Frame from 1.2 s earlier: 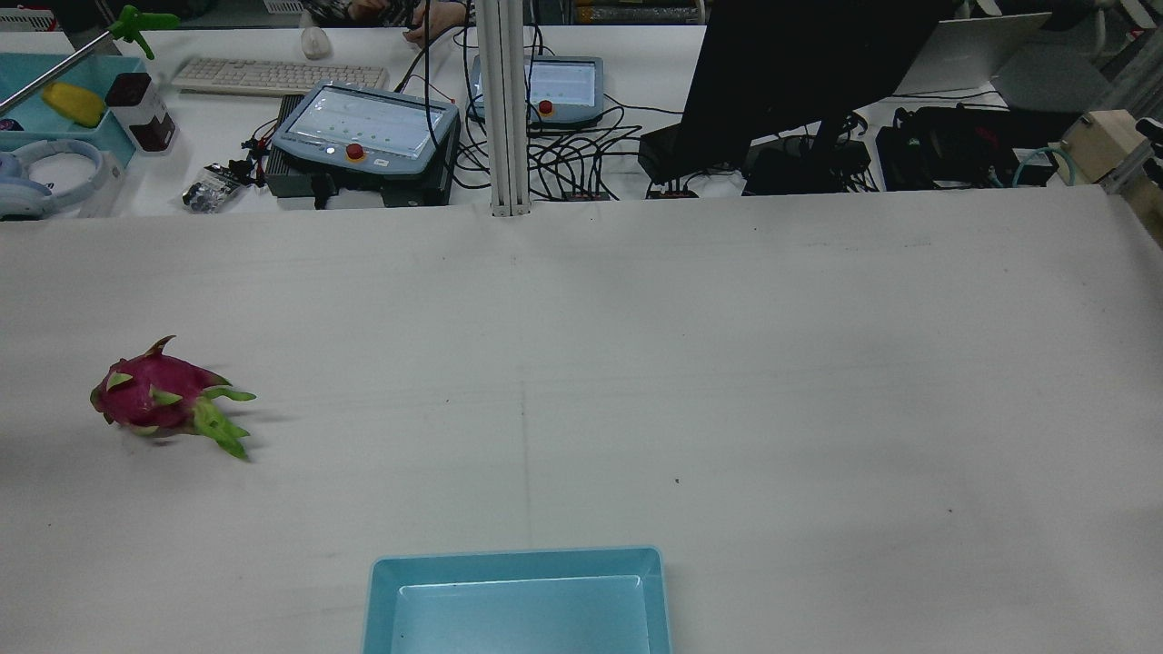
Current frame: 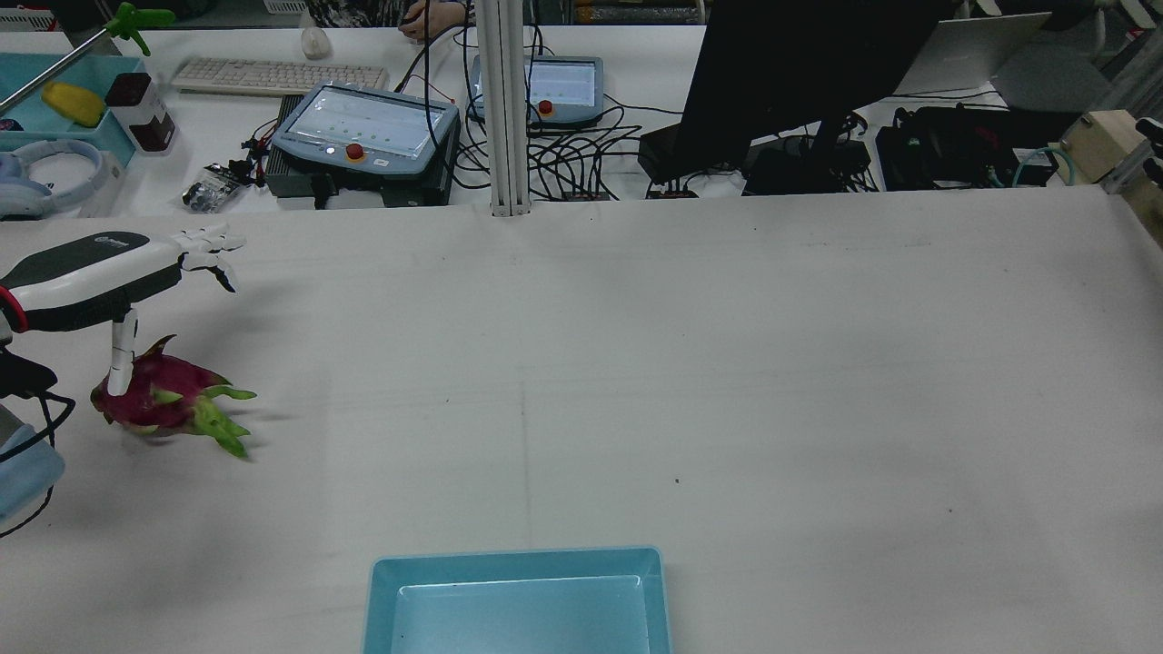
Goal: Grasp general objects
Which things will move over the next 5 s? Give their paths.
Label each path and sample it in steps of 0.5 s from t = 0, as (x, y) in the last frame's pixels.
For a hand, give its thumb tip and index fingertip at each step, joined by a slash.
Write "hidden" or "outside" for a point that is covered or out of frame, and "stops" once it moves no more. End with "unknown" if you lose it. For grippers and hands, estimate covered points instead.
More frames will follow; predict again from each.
pink dragon fruit: (169, 396) (169, 396) (169, 396) (169, 396) (182, 405) (184, 404) (221, 390) (258, 376) (329, 412) (439, 508) (543, 644)
white five-fingered robot hand: (116, 392)/(234, 291) (112, 414)/(230, 308) (81, 443)/(196, 336) (81, 452)/(194, 345) (102, 469)/(220, 363) (104, 468)/(213, 372) (135, 448)/(253, 357) (167, 428)/(293, 342) (231, 456)/(371, 387) (334, 540)/(493, 504) (438, 652)/(616, 652)

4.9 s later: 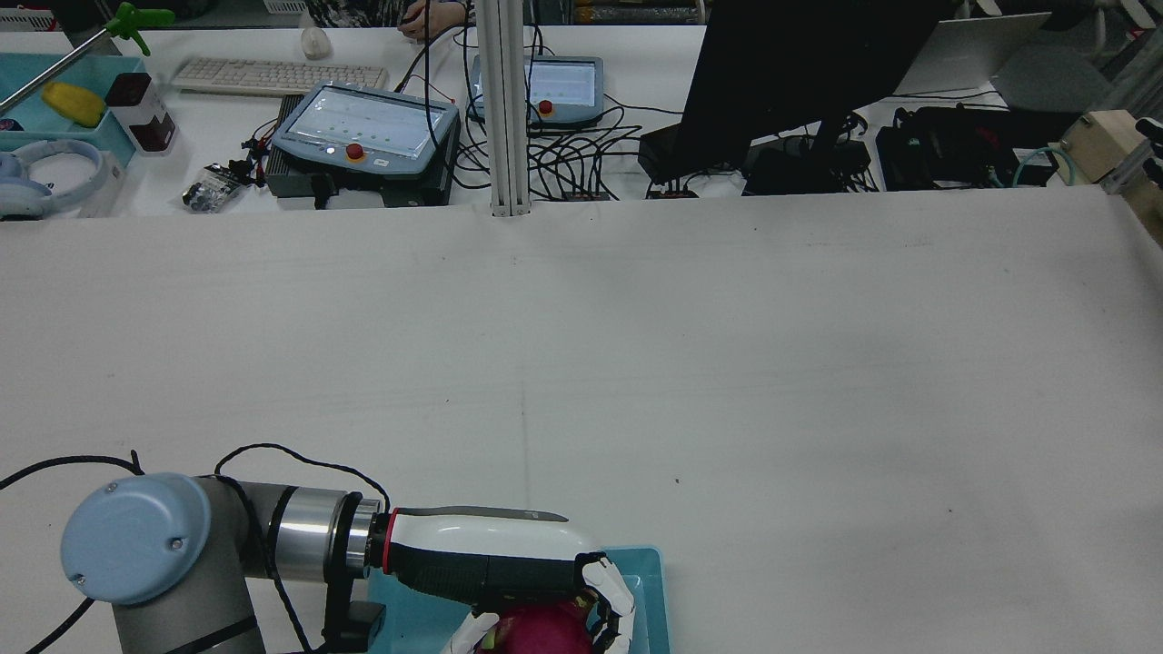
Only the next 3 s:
pink dragon fruit: (541, 643) (551, 652) (554, 647) (569, 647) (592, 651) (603, 652) (603, 652)
white five-fingered robot hand: (436, 652)/(614, 652) (455, 652)/(630, 652) (464, 652)/(632, 652) (388, 547)/(547, 516) (270, 383)/(421, 303) (144, 257)/(268, 150) (25, 178)/(113, 60)

